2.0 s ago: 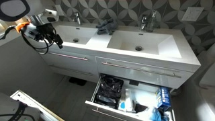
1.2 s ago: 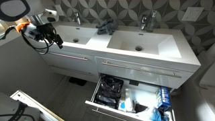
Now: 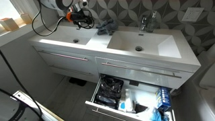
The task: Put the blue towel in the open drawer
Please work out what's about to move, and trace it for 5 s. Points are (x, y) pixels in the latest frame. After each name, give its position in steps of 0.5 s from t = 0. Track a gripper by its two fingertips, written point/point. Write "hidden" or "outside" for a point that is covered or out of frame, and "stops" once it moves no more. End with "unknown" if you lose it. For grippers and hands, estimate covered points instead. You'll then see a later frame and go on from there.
blue-grey towel: (107, 27) (107, 27) (107, 27) (107, 27) (107, 27) (108, 27) (108, 26) (113, 23) (122, 19) (122, 31) (117, 57)
gripper: (90, 27)/(81, 28) (97, 28)/(88, 28) (98, 27)/(89, 27) (104, 26)/(97, 26) (108, 25)/(102, 23) (109, 28)/(106, 27) (109, 27)/(107, 27) (110, 20)/(108, 19) (118, 10)/(118, 10) (118, 22)/(118, 20) (114, 48)/(115, 46)

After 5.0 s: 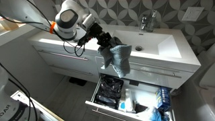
blue-grey towel: (117, 57) (117, 70) (118, 71) (118, 79) (121, 90) (122, 94) (123, 96) (124, 97) (123, 99) (123, 100) (123, 102)
gripper: (114, 48)/(115, 46) (117, 64)/(117, 63) (117, 64)/(117, 62) (117, 73)/(117, 72) (120, 85)/(119, 83) (121, 89)/(120, 87) (124, 92)/(122, 90) (124, 92)/(123, 90) (122, 95)/(121, 93) (124, 97)/(123, 95) (125, 98)/(123, 96)

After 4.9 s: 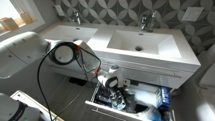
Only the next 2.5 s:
gripper: (125, 98)/(123, 96) (125, 97)/(123, 94) (126, 93)/(121, 87) (124, 92)/(117, 86) (120, 96)/(111, 91) (119, 96)/(108, 93)

